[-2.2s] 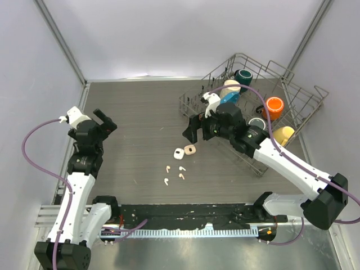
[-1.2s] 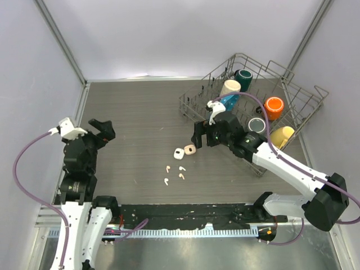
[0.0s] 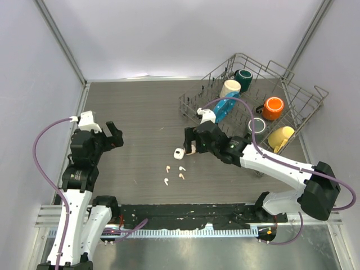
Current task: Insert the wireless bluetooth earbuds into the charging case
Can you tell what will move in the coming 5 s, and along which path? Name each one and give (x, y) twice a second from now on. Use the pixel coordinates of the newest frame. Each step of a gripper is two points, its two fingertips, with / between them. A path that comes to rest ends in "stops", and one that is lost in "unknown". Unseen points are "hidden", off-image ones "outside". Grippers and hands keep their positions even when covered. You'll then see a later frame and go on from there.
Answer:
robot's right gripper: (186, 144)/(204, 141) (188, 143)/(207, 142) (188, 144)/(207, 143) (194, 142)/(213, 145) (196, 146)/(213, 150) (185, 154)/(201, 147) (176, 157)/(191, 154) (176, 153)/(190, 154) (172, 154)/(186, 155) (174, 155)/(185, 156) (171, 159)/(181, 155)

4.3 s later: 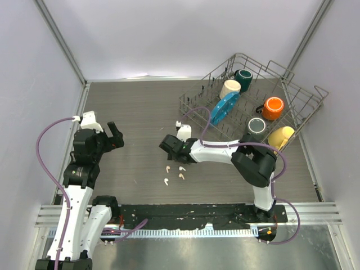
white charging case: hidden hidden hidden hidden hidden (172, 148) (177, 152) (180, 150) (181, 152) (182, 155) (183, 155)
robot's left gripper: (100, 138)/(121, 133) (101, 138)/(121, 133) (101, 138)/(121, 133) (101, 138)/(121, 133) (103, 138)/(123, 133) (121, 136)/(139, 137) (138, 136)/(150, 138) (147, 140)/(159, 143) (162, 147)/(174, 151) (172, 151)/(182, 156) (179, 155)/(186, 159)
robot's right gripper: (174, 155)/(186, 156) (172, 158)/(182, 156) (169, 160)/(180, 154) (170, 159)/(179, 155) (172, 160)/(180, 155) (171, 154)/(178, 146) (176, 159)/(182, 149) (181, 157)/(186, 147) (180, 159)/(185, 149) (180, 162)/(184, 151) (180, 163)/(184, 151)

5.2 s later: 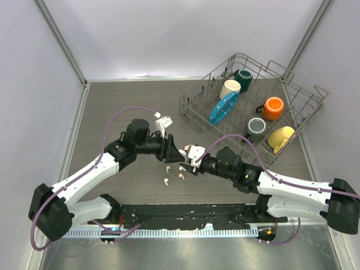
white charging case: (183, 155) (183, 155) (169, 145) (163, 142) (159, 139) (160, 140) (162, 141) (162, 141) (163, 142) (162, 143) (161, 145)
robot's left gripper: (181, 156)/(185, 159) (182, 157)/(185, 159) (170, 146)/(174, 148) (156, 139)/(160, 141) (158, 138)/(162, 141) (162, 138)/(166, 142) (162, 139)/(166, 143) (162, 140)/(166, 143) (163, 141)/(166, 144) (163, 140)/(166, 143) (160, 142)/(164, 146)
robot's right gripper: (180, 163)/(184, 151) (181, 162)/(185, 151) (181, 159)/(193, 143) (177, 132)/(191, 130) (171, 140)/(179, 146) (170, 137)/(174, 148) (165, 136)/(167, 148) (162, 138)/(163, 145) (162, 138)/(163, 145) (162, 138)/(163, 144) (164, 137)/(172, 140)

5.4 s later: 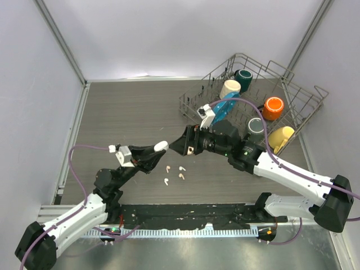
robot's left gripper: (162, 145)/(165, 149) (166, 148)/(169, 152) (167, 149)/(169, 154) (167, 150)/(170, 156) (168, 152)/(170, 157) (166, 150)/(168, 155) (167, 151)/(170, 157) (166, 150)/(169, 155) (166, 149)/(169, 154) stops
robot's right gripper: (170, 146)/(182, 142) (172, 151)/(184, 146) (171, 152)/(183, 146) (171, 150)/(184, 145) (168, 148)/(180, 143) (164, 145)/(175, 140) (163, 143)/(175, 143) (165, 150)/(174, 151) (163, 151)/(167, 153) (162, 149)/(163, 152) (163, 148)/(165, 152)

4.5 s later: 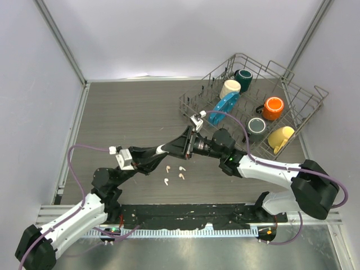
robot's right gripper: (162, 149)/(163, 152) (163, 148)/(165, 152) (163, 149)/(170, 151) (170, 149)/(179, 147) (169, 149)/(177, 147) (166, 149)/(174, 147) (163, 145)/(170, 143) (160, 144)/(169, 143) (160, 148)/(167, 148) (160, 150)/(164, 150) (160, 150)/(163, 150)

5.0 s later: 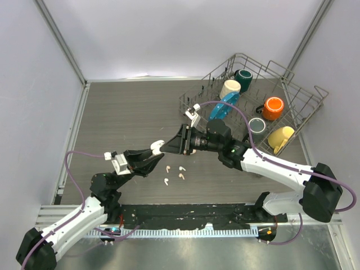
white charging case: (158, 147) (155, 147) (152, 147) (150, 148) (147, 148) (145, 149) stops
robot's left gripper: (160, 148)/(163, 153) (161, 148)/(164, 153) (155, 146)/(158, 150) (151, 148)/(155, 153) (149, 148)/(153, 153) (147, 148)/(150, 154) stops
robot's right gripper: (160, 150)/(163, 150) (161, 150)/(164, 150) (171, 146)/(182, 143) (193, 151)/(204, 147) (189, 163)/(196, 158) (181, 166)/(187, 161) (178, 169)/(184, 164) (178, 168)/(184, 164) (181, 167)/(184, 164) (182, 164)/(186, 164) (182, 166)/(189, 164)

